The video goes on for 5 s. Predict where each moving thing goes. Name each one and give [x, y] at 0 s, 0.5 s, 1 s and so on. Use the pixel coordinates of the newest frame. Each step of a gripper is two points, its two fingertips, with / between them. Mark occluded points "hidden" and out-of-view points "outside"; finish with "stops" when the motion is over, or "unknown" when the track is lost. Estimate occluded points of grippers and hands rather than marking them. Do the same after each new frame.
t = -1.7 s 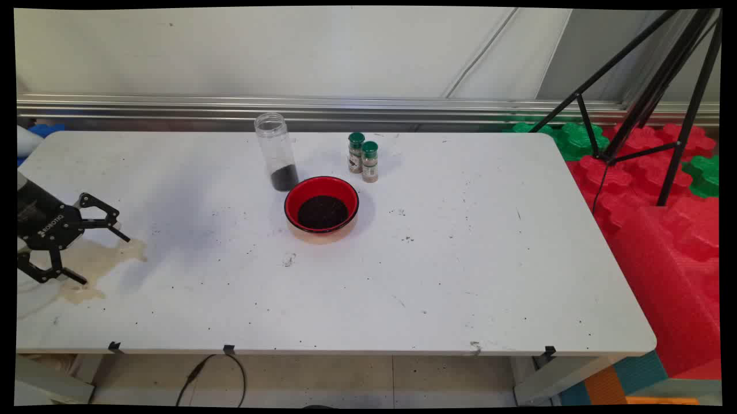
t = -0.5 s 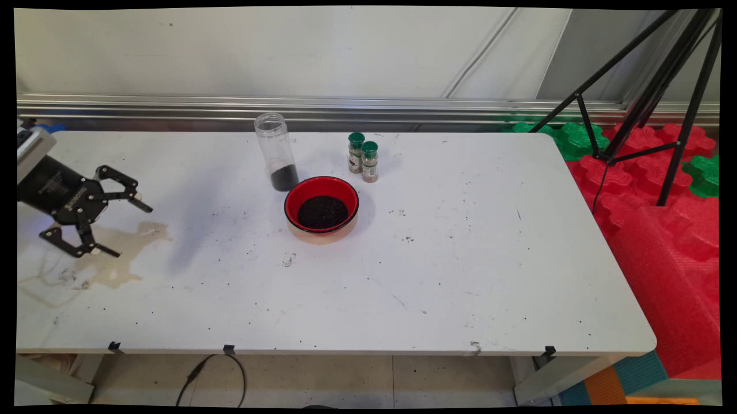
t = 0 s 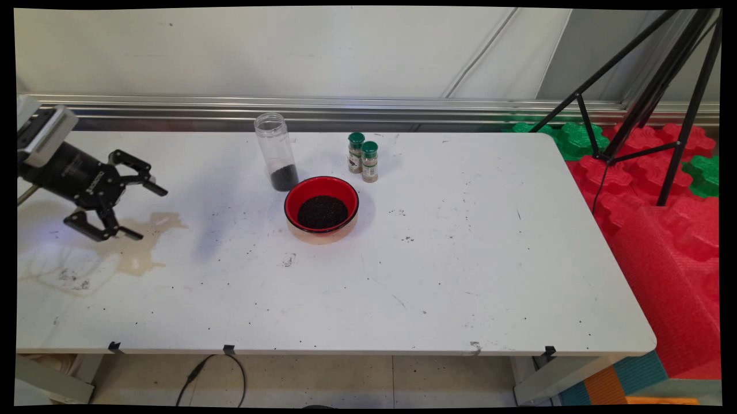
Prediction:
black two-finger gripper: [167, 194]/[142, 238] [182, 177]/[168, 218] [199, 162]/[193, 199] [215, 147]/[218, 181] [229, 139]/[236, 169] [242, 134]/[251, 163] [255, 132]/[262, 161] [261, 131]/[269, 160] [265, 131]/[275, 161] [269, 131]/[278, 161] [271, 131]/[280, 159]

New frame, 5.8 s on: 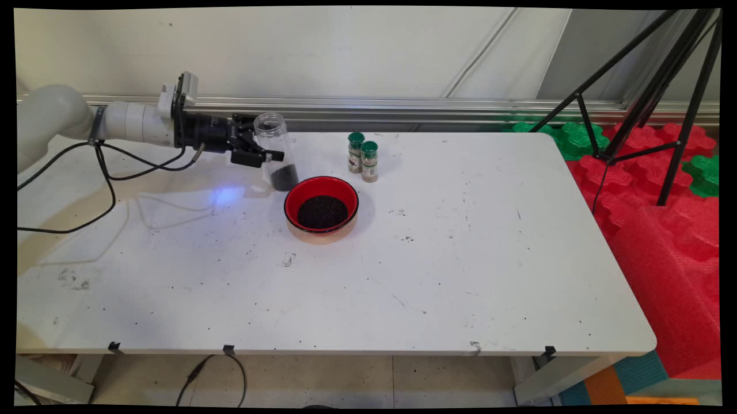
clear plastic bottle: [276, 152] [277, 152] [277, 152] [279, 150] [286, 142] [294, 134] [301, 129] [305, 129] [306, 132] stops
black two-finger gripper: [275, 130]/[284, 156] [277, 132]/[287, 154] [280, 133]/[289, 152] [283, 131]/[291, 150] [289, 123]/[297, 144] [299, 115]/[306, 139] [308, 111]/[313, 137] [316, 112]/[317, 140] [321, 117]/[317, 145] [323, 122]/[316, 151] [325, 126]/[317, 152]

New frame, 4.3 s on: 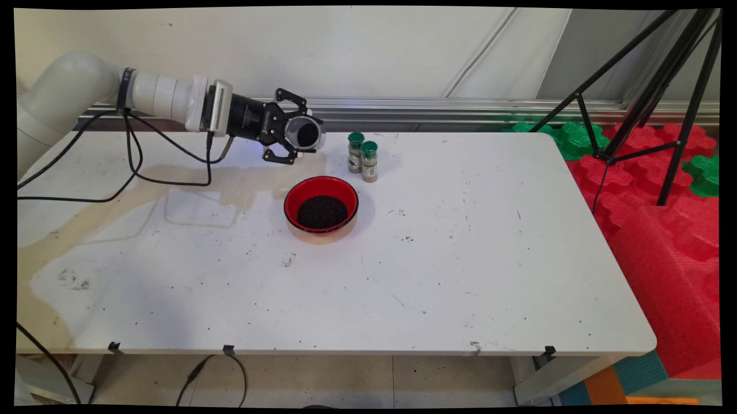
clear plastic bottle: [305, 133] [306, 136] [310, 133] [315, 130] [317, 127] [319, 124] stops
black two-finger gripper: [322, 120]/[317, 149] [324, 125]/[316, 153] [327, 128]/[319, 152] [331, 128]/[323, 148] [332, 127]/[325, 145] [333, 127]/[326, 142] [333, 126]/[326, 139] stops

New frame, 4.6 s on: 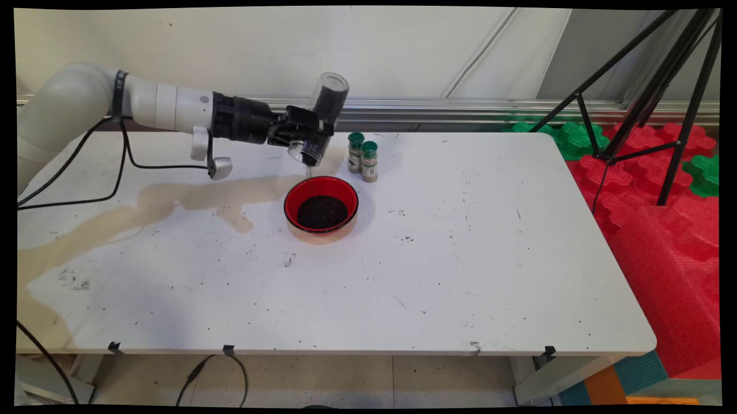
black two-finger gripper: [333, 125]/[328, 136] [333, 126]/[329, 136] [334, 127]/[330, 136] [334, 128]/[331, 136] [334, 129]/[332, 136] [335, 133]/[333, 139] [337, 136]/[335, 142] stops

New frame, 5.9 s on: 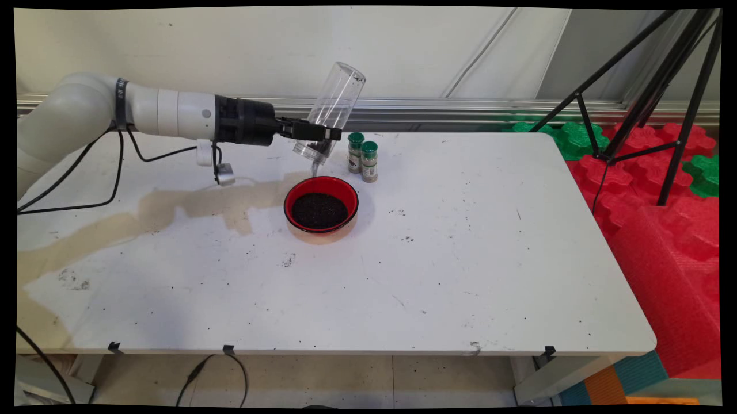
clear plastic bottle: [330, 112] [329, 108] [327, 106] [323, 109] [319, 114] [314, 114] [305, 110] [290, 103] [273, 98] [255, 101] [246, 108]
black two-finger gripper: [340, 132]/[342, 136] [338, 130]/[341, 132] [335, 128]/[339, 129] [333, 128]/[334, 131] [332, 127]/[330, 134] [329, 123]/[323, 133] [322, 113]/[316, 131] [311, 97]/[303, 125] [295, 84]/[286, 116] [275, 86]/[268, 120] [263, 90]/[260, 121]

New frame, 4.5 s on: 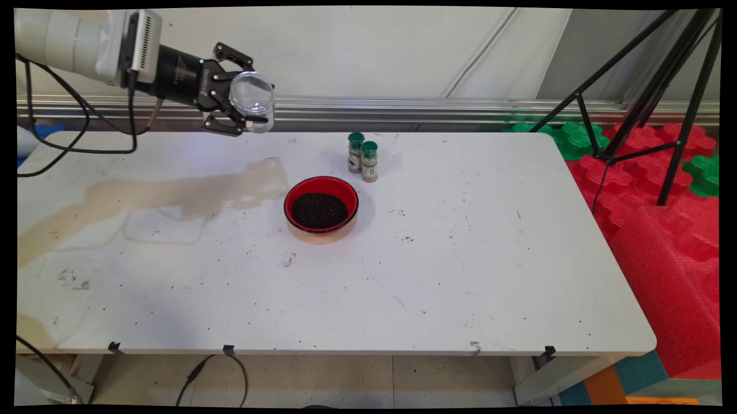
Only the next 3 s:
clear plastic bottle: [253, 101] [245, 108] [240, 115] [254, 121] [268, 128] [280, 134] [287, 139]
black two-finger gripper: [274, 86]/[267, 121] [262, 91]/[260, 121] [254, 95]/[255, 122] [265, 102]/[269, 125] [276, 109]/[283, 128] [287, 115]/[295, 131] [294, 120]/[302, 136]

